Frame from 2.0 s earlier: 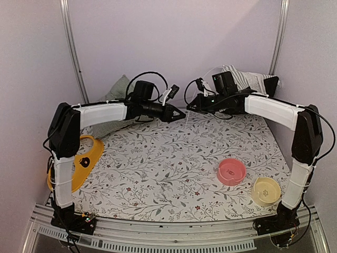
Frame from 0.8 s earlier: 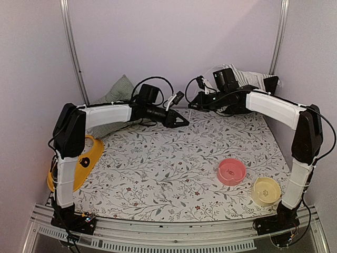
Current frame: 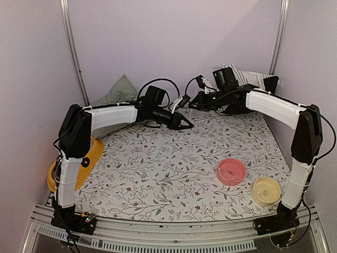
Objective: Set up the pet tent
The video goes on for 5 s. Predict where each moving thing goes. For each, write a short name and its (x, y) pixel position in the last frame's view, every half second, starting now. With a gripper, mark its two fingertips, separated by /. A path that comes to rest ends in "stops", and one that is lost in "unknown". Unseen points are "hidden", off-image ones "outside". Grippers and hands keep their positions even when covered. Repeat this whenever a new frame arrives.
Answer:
striped fabric pet tent: (245, 91) (245, 91) (245, 91) (245, 91) (245, 90) (245, 90) (245, 90) (245, 90) (236, 86) (218, 79) (213, 84)
white flexible tent pole: (207, 73) (207, 73) (208, 73) (208, 74) (207, 74) (208, 72) (209, 71) (209, 70) (202, 66) (186, 60) (176, 61)
black-tipped white tent pole: (195, 97) (195, 97) (195, 97) (195, 97) (195, 97) (195, 97) (195, 97) (195, 97) (188, 92) (175, 83) (172, 86)
robot's left gripper: (192, 127)/(193, 127) (192, 127)/(192, 127) (193, 129)/(193, 129) (191, 133)/(191, 133) (192, 125)/(192, 125) (193, 124)/(193, 124) (193, 123)/(193, 123) (194, 121)/(194, 121) (195, 119)/(195, 119) (188, 121)/(188, 121) (169, 102)/(169, 102)
robot's right gripper: (191, 105)/(191, 105) (192, 107)/(192, 107) (192, 108)/(193, 108) (194, 102)/(206, 102) (238, 82)/(249, 84) (232, 78)/(241, 73) (237, 86)/(245, 80) (235, 85)/(242, 80) (237, 79)/(237, 79) (210, 73)/(210, 72) (181, 91)/(181, 90)

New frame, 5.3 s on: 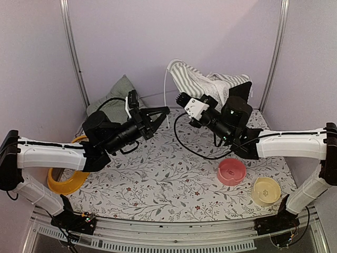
striped fabric pet tent: (213, 89) (221, 105) (222, 123) (227, 125) (226, 128) (237, 141) (239, 141) stops
white flexible tent pole: (171, 64) (175, 67) (170, 71) (175, 68) (166, 99) (159, 150) (163, 152) (166, 155) (168, 157) (169, 157) (169, 160)
black-tipped white tent pole: (172, 91) (178, 97) (181, 107) (184, 110) (183, 111) (187, 115) stops
robot's left gripper: (168, 108)/(168, 108) (164, 103)/(164, 103) (153, 101)/(153, 101) (134, 90)/(135, 88) (90, 36)/(100, 32) (102, 91)/(115, 94) (120, 138)/(129, 141) (116, 146)/(121, 146) (126, 184)/(129, 186) (127, 180)/(130, 181) (123, 186)/(124, 187)
robot's right gripper: (181, 98)/(182, 97) (190, 108)/(190, 107) (178, 108)/(179, 107) (196, 83)/(196, 82) (187, 122)/(187, 121) (204, 144)/(205, 143) (211, 141)/(212, 140) (212, 148)/(212, 147) stops

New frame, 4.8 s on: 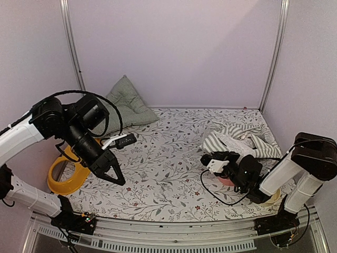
striped fabric pet tent: (241, 141) (241, 141) (242, 141) (242, 141) (242, 141) (242, 141) (231, 131) (216, 116) (209, 109) (194, 97) (194, 93)
white flexible tent pole: (169, 159) (170, 161) (171, 164) (172, 166) (174, 163) (176, 159) (169, 133) (159, 99) (153, 85) (140, 78) (138, 75)
black-tipped white tent pole: (187, 115) (187, 115) (187, 115) (187, 115) (187, 115) (187, 115) (183, 112) (178, 108) (175, 105) (164, 96) (164, 92)
robot's left gripper: (122, 184)/(124, 185) (124, 193)/(125, 194) (128, 201)/(129, 201) (124, 206)/(125, 206) (118, 208)/(119, 208) (115, 212)/(115, 212) (150, 173)/(150, 173) (152, 139)/(152, 139) (142, 121)/(142, 121) (125, 116)/(125, 116) (123, 117)/(123, 117)
robot's right gripper: (212, 149)/(213, 148) (213, 149)/(214, 148) (216, 149)/(217, 149) (217, 150)/(218, 149) (216, 152)/(216, 151) (215, 152)/(216, 151) (193, 129)/(194, 128) (166, 124)/(167, 122) (164, 125)/(164, 124) (150, 109)/(151, 108) (155, 105)/(156, 104)

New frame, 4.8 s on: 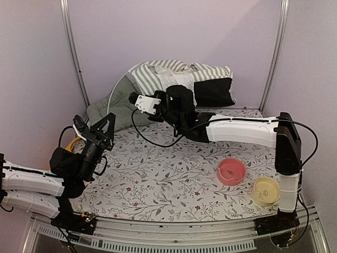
striped fabric pet tent: (184, 85) (207, 102) (212, 106) (196, 97) (185, 87) (198, 94) (211, 102) (223, 113) (236, 121) (246, 121) (254, 120)
white flexible tent pole: (127, 73) (151, 78) (157, 80) (152, 75) (151, 85) (167, 95) (180, 105) (188, 116) (199, 121) (216, 121) (230, 121)
black-tipped white tent pole: (158, 86) (171, 100) (173, 101) (160, 82) (152, 71) (160, 76) (170, 81) (183, 87) (196, 93) (201, 91) (205, 90)
robot's left gripper: (113, 115)/(113, 115) (136, 115)/(136, 115) (132, 115)/(132, 115) (116, 99)/(116, 99) (151, 119)/(151, 119) (177, 111)/(177, 111) (162, 154)/(162, 154) (166, 169)/(166, 169) (160, 163)/(160, 163) (171, 164)/(171, 164) (177, 167)/(177, 167)
robot's right gripper: (146, 98)/(146, 97) (167, 116)/(168, 115) (160, 106)/(161, 105) (138, 79)/(139, 78) (140, 90)/(140, 89) (161, 94)/(161, 93) (182, 137)/(183, 136) (202, 145)/(202, 145) (205, 147)/(212, 147) (209, 144)/(222, 145) (238, 90)/(251, 99)

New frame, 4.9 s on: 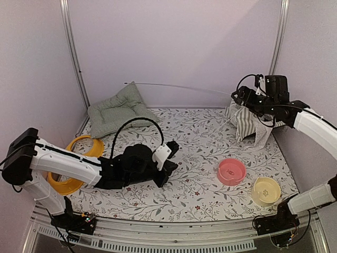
striped fabric pet tent: (254, 120) (255, 121) (255, 122) (253, 120) (253, 120) (248, 118) (231, 111) (203, 95) (188, 78) (181, 65) (187, 73)
white flexible tent pole: (229, 121) (234, 125) (239, 129) (238, 127) (239, 128) (230, 127) (205, 120) (182, 108) (167, 92) (167, 87) (183, 100)
black-tipped white tent pole: (204, 90) (206, 90) (207, 90) (206, 89) (205, 87) (199, 85) (180, 80) (153, 70) (139, 53) (134, 44) (145, 55)
robot's left gripper: (177, 166)/(177, 166) (179, 169)/(179, 169) (181, 176)/(181, 176) (183, 174)/(183, 174) (183, 174)/(183, 174) (188, 171)/(188, 171) (185, 162)/(185, 162) (177, 149)/(177, 149) (170, 137)/(170, 137) (177, 150)/(177, 150) (201, 167)/(201, 167)
robot's right gripper: (233, 95)/(248, 104) (250, 95)/(264, 103) (251, 116)/(261, 122) (246, 116)/(257, 122) (243, 117)/(253, 123) (225, 125)/(229, 127) (197, 110)/(199, 111) (173, 96)/(174, 96) (149, 74)/(150, 74) (151, 87)/(152, 88) (173, 104)/(173, 105)

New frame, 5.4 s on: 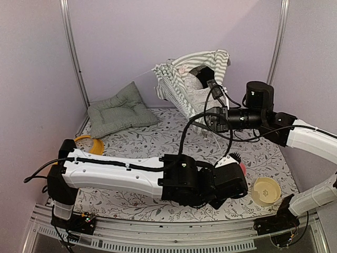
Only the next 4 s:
striped fabric pet tent: (193, 85) (185, 84) (164, 78) (163, 79) (171, 93) (179, 107) (185, 101) (190, 92) (193, 88)
white flexible tent pole: (196, 117) (196, 122) (177, 110) (171, 111) (168, 119) (166, 128) (173, 118) (182, 104) (187, 98)
black-tipped white tent pole: (152, 70) (134, 73) (119, 64) (123, 63) (131, 69) (140, 76) (143, 75) (147, 74) (148, 73)
robot's left gripper: (218, 184)/(218, 184) (233, 194)/(233, 194) (210, 175)/(210, 175) (173, 178)/(173, 178) (167, 191)/(167, 191) (163, 185)/(163, 185) (176, 146)/(176, 146) (185, 126)/(185, 126) (185, 112)/(185, 112)
robot's right gripper: (189, 123)/(189, 123) (194, 139)/(194, 138) (175, 114)/(174, 114) (171, 120)/(171, 120) (152, 129)/(152, 129) (153, 127)/(154, 128) (166, 103)/(168, 105) (172, 91)/(178, 96) (181, 93)/(189, 96)

